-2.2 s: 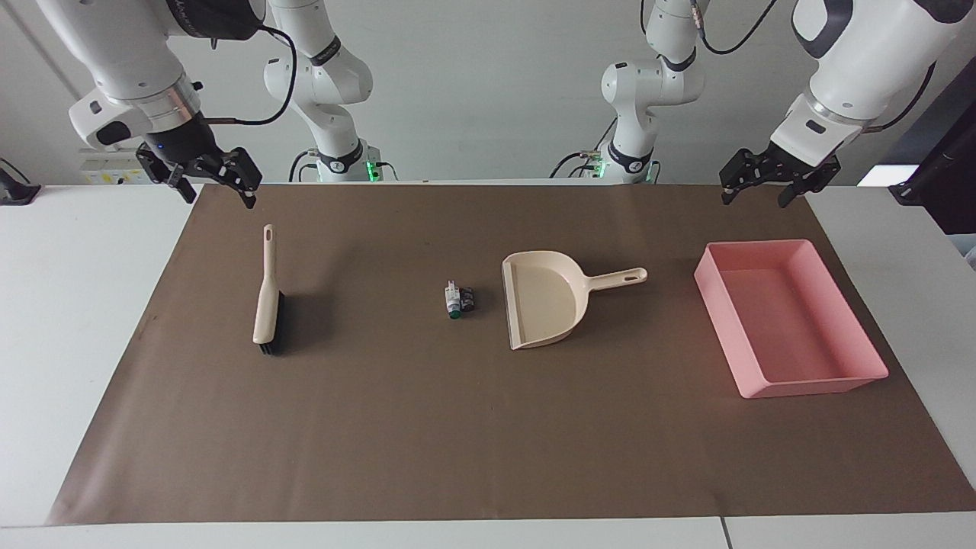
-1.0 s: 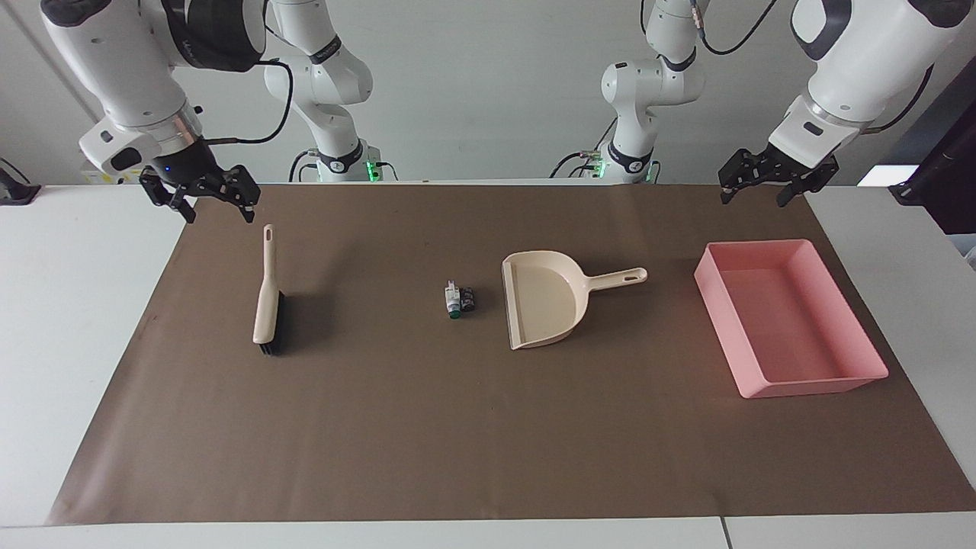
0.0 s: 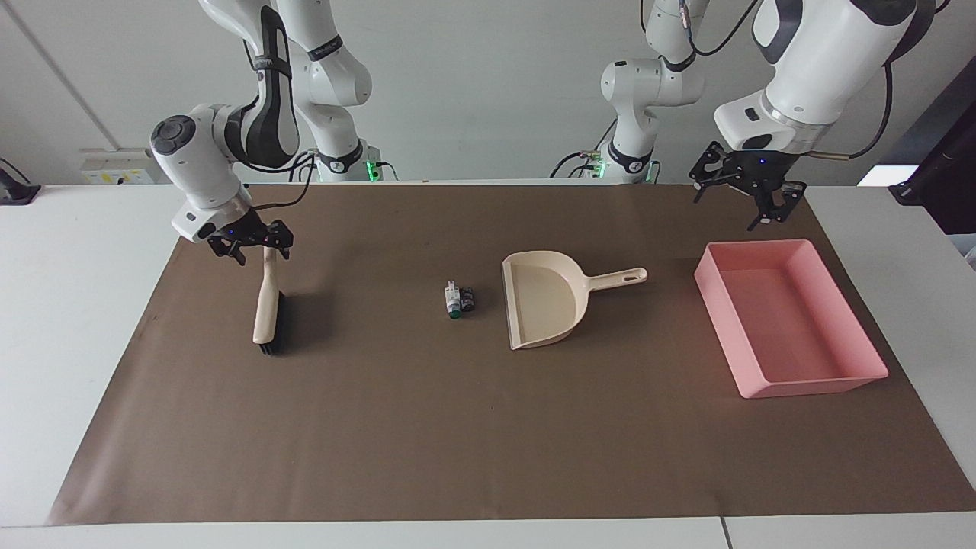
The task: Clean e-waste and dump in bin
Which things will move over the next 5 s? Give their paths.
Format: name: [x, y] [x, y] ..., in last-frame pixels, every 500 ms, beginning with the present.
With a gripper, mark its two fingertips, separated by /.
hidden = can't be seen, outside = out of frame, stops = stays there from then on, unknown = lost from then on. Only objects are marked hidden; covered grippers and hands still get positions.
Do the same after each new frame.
beige hand brush: [268, 300] [268, 300] [268, 300] [266, 300] [309, 295] [379, 281] [411, 274] [421, 274] [429, 275] [438, 279] [461, 279]
green and white push-button switch: [453, 300] [453, 300] [453, 300] [453, 300] [453, 300] [453, 300] [453, 300] [453, 300] [453, 300] [455, 299] [477, 293]
black capacitor: [467, 299] [467, 299] [467, 299] [467, 299] [467, 299] [467, 299] [467, 299] [467, 299] [467, 299] [470, 299] [490, 297]
robot's left gripper: [699, 200]/[749, 225] [660, 214]/[690, 250] [621, 244]/[638, 278] [601, 260]/[616, 292] [598, 268]/[611, 298] [603, 278]/[609, 291] [622, 276]/[625, 289] [600, 276]/[602, 288] stops
robot's right gripper: [245, 263]/[285, 257] [251, 262]/[289, 257] [264, 264]/[280, 262] [265, 262]/[276, 260] [302, 252]/[314, 252] [384, 239]/[394, 239] [411, 237]/[421, 237] [416, 236]/[426, 236] [422, 237]/[432, 237] [427, 244]/[438, 244] [449, 243]/[459, 242]

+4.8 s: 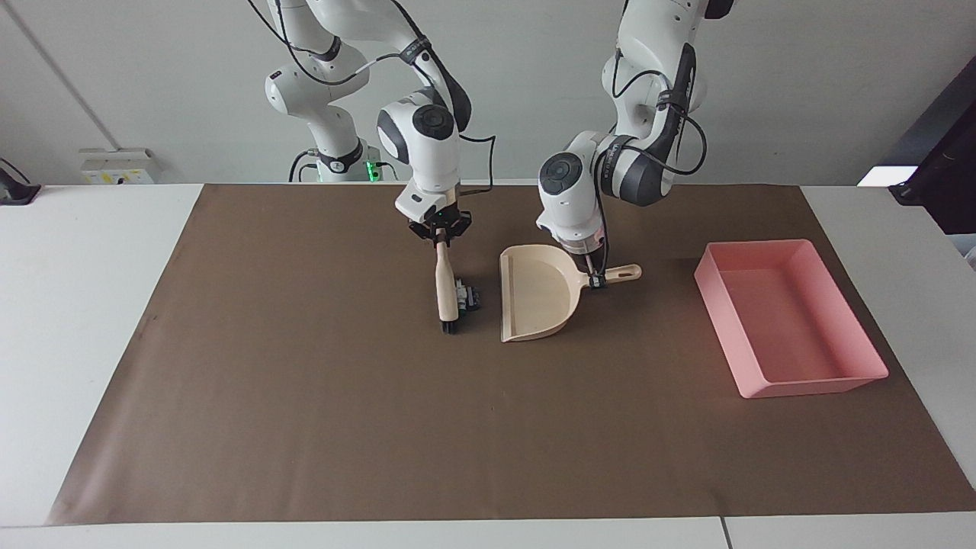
beige hand brush: [445, 282] [493, 271] [526, 265] [512, 264] [479, 258] [373, 264] [275, 292] [252, 310] stops
beige dustpan: [546, 290] [549, 290] [549, 291] [551, 297] [555, 302] [577, 300] [619, 291] [694, 274] [746, 265] [791, 261] [826, 268]
green and white push-button switch: [461, 297] [509, 285] [540, 285] [541, 294] [546, 297] [566, 296] [606, 285] [678, 268] [731, 257] [777, 254] [798, 261]
black capacitor: [473, 299] [526, 293] [569, 297] [570, 305] [576, 308] [580, 303] [622, 295] [700, 279] [769, 272] [819, 268] [820, 276]
robot's left gripper: [599, 276]/[601, 288] [602, 276]/[605, 289] [602, 278]/[604, 290] [605, 287]/[607, 299] [609, 287]/[612, 300] [633, 281]/[637, 294] [679, 272]/[684, 285] [759, 252]/[766, 266] [814, 242]/[823, 256] [859, 229]/[870, 242] [898, 233]/[909, 246]
robot's right gripper: [437, 246]/[448, 245] [485, 234]/[495, 232] [517, 225]/[527, 222] [503, 223]/[513, 221] [470, 217]/[481, 215] [372, 218]/[383, 218] [277, 244]/[289, 244] [252, 264]/[264, 264] stops

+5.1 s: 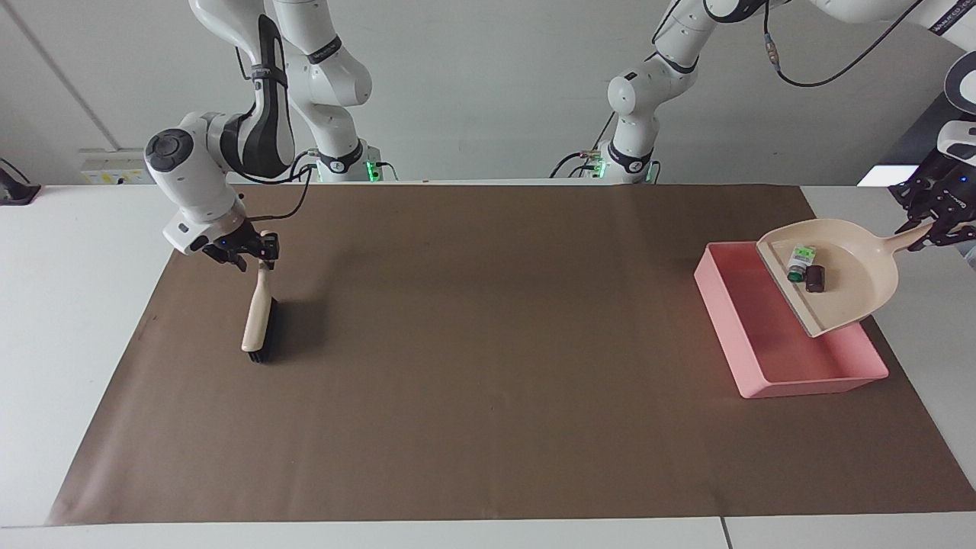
beige dustpan: [834, 271] [846, 278] [865, 262] [865, 253] [804, 255] [694, 267] [616, 287] [582, 293] [575, 294] stops
green and white push-button switch: [801, 264] [767, 281] [741, 294] [741, 294] hidden [741, 294] stops
black capacitor: [814, 279] [746, 307] [738, 317] hidden hidden hidden hidden hidden hidden hidden hidden
robot's left gripper: [905, 234]/[916, 248] [921, 237]/[931, 252] [947, 211]/[958, 227] [947, 195]/[959, 211] [880, 218]/[889, 233] [774, 235]/[777, 250] [660, 272]/[662, 285] [637, 276]/[639, 289] [625, 279]/[629, 293] [635, 256]/[662, 287] [697, 244]/[742, 257]
robot's right gripper: [245, 268]/[270, 267] [195, 255]/[246, 253] [197, 212]/[249, 221] [183, 201]/[236, 211] [184, 201]/[237, 212] [185, 202]/[239, 211] stops

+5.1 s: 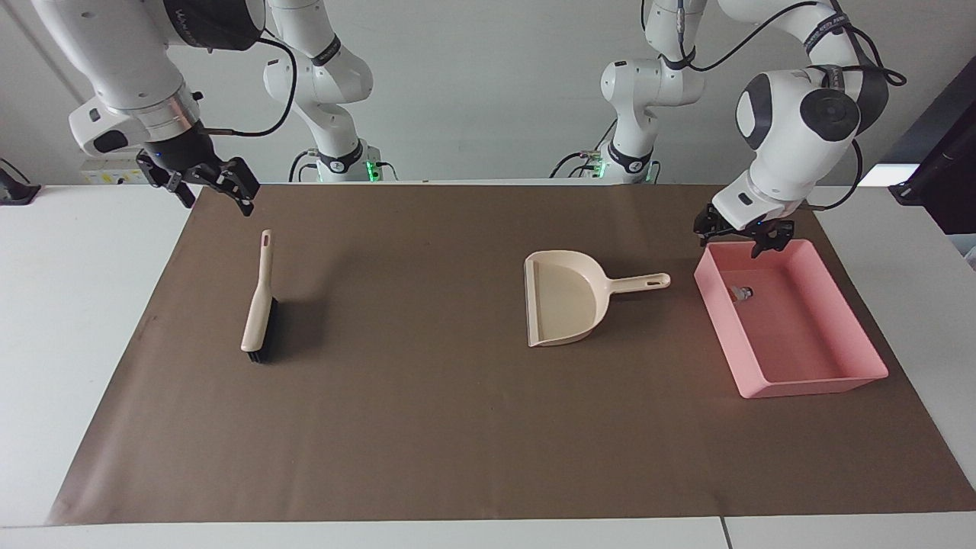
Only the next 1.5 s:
robot's left gripper: [702, 244]/[748, 255] [743, 226]/[794, 226] [748, 207]/[797, 203] [757, 202]/[806, 197]

